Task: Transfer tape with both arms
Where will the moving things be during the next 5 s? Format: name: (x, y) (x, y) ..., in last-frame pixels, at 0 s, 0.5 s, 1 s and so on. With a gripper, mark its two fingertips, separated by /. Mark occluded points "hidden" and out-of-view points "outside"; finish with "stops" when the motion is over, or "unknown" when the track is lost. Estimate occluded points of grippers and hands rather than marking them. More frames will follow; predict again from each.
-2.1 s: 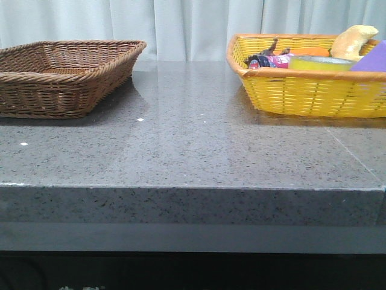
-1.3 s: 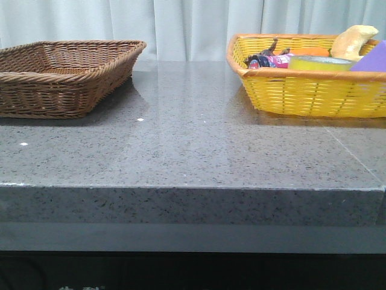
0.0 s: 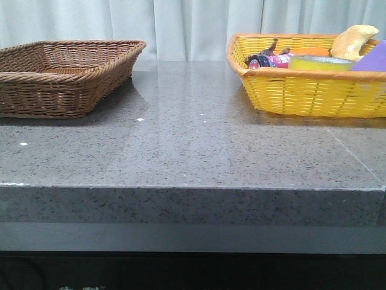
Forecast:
yellow tape roll: (322, 70) (322, 70) (322, 70) (322, 70) (322, 70) (322, 70) (323, 67) (324, 64) hidden (177, 0) (170, 49)
robot's right gripper: outside outside outside outside (343, 15)/(381, 18) (334, 60)/(366, 62) (342, 63)/(355, 64) (343, 62)/(356, 62) outside outside (176, 59)/(189, 61)

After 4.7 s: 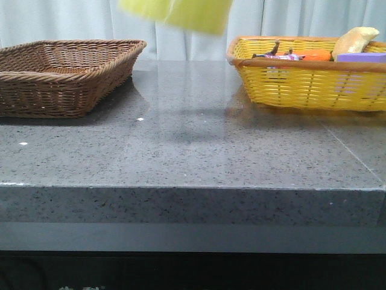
yellow tape roll: (177, 0) (165, 80) (158, 128) (159, 130) (159, 130) (159, 130) (159, 130) (159, 130) (159, 130) (159, 130) (160, 134)
robot's left gripper: outside outside outside outside outside outside outside outside (5, 69)/(52, 52) (102, 109)/(143, 98) (115, 120)/(140, 114)
robot's right gripper: outside (177, 80)/(190, 81) (169, 60)/(188, 62) outside outside stops

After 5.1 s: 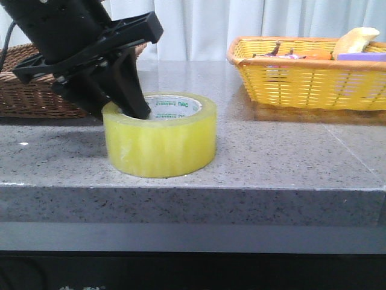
yellow tape roll: (160, 135) (186, 68) (117, 12) (44, 25) (32, 46) (35, 64) (36, 71) stops
robot's left gripper: (119, 119)/(136, 115) (138, 89)/(151, 85) outside outside (1, 60)/(17, 59) outside/(1, 1) outside outside stops

